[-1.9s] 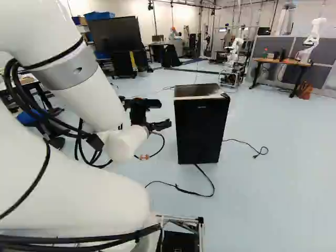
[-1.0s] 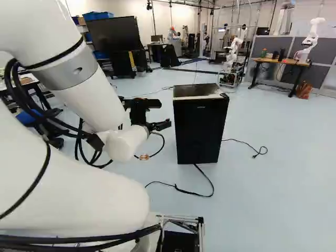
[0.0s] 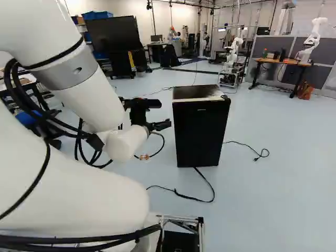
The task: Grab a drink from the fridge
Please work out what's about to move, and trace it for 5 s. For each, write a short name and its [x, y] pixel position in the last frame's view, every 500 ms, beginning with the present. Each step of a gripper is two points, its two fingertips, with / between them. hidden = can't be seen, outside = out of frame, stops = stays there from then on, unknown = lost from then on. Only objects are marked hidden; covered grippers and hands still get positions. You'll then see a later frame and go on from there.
black mini fridge door: [200, 134] [200, 137] [200, 140] stops
robot's right gripper: [145, 119]/[168, 120] [145, 119]/[168, 120] [145, 119]/[168, 120] [145, 119]/[168, 120] [144, 119]/[167, 120] [141, 118]/[164, 120] [142, 118]/[164, 122] [144, 117]/[164, 121] [147, 115]/[166, 120] [151, 113]/[167, 119] [158, 113]/[172, 120]

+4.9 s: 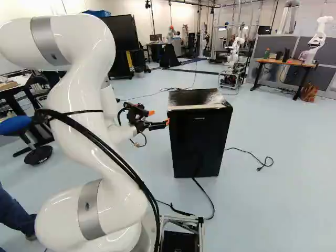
black mini fridge door: [199, 142] [199, 142] [199, 142] [199, 142] [199, 142] [199, 142] [199, 142] [199, 144] [200, 147] [202, 150] [206, 155]
robot's right gripper: [156, 113]/[171, 120] [161, 113]/[174, 121] [162, 112]/[174, 120] [164, 112]/[176, 121] [165, 113]/[177, 121] [168, 113]/[179, 122] [170, 113]/[181, 123] [172, 114]/[183, 125] [176, 120]/[186, 131] [181, 127]/[190, 140] [187, 136]/[195, 152]

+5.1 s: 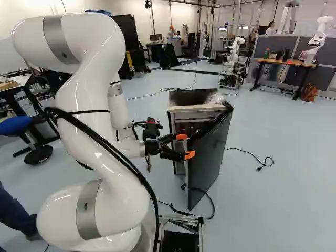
black mini fridge door: [207, 155] [212, 159] [214, 160] [215, 160] [219, 161] [222, 162] [229, 164] [237, 164] [244, 164] [246, 164] [247, 163]
robot's right gripper: [188, 138]/[197, 154] [191, 139]/[200, 156] [194, 139]/[202, 157] [202, 139]/[208, 160] [212, 140]/[215, 162] [225, 142]/[225, 165] [239, 144]/[236, 168] [253, 144]/[248, 170] [267, 145]/[259, 171] [278, 146]/[268, 171] [272, 143]/[268, 169]

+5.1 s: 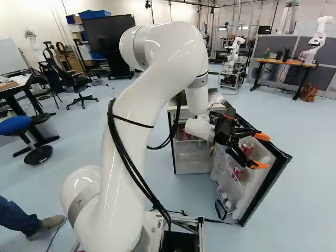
robot's right gripper: [270, 141]/[268, 168] [257, 135]/[265, 160] [240, 129]/[255, 149] [220, 124]/[240, 140] [202, 121]/[223, 132] [189, 122]/[210, 129] [178, 124]/[199, 128] [171, 127]/[191, 129] [173, 130]/[192, 132] [176, 132]/[195, 134] [179, 134]/[197, 136]

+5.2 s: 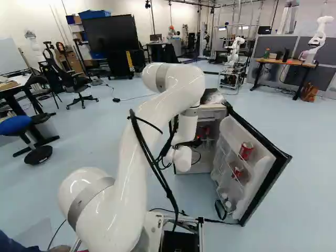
robot's right gripper: [180, 134]/[198, 137] [181, 135]/[198, 137] [183, 136]/[200, 138] [181, 136]/[197, 137] [178, 138]/[193, 137] [180, 137]/[195, 136] [179, 135]/[194, 133] [178, 134]/[193, 131] [177, 133]/[192, 130] [179, 132]/[189, 129] [182, 131]/[186, 130]

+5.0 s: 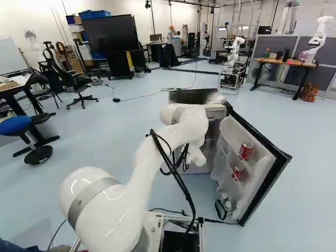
robot's right gripper: [182, 131]/[186, 130] [182, 128]/[186, 127] [184, 126]/[184, 126] [184, 126]/[185, 126] [186, 129]/[188, 129] [182, 131]/[193, 129] [182, 133]/[197, 130] [183, 136]/[198, 134] [184, 135]/[199, 132] [186, 133]/[200, 131] [186, 132]/[200, 129]

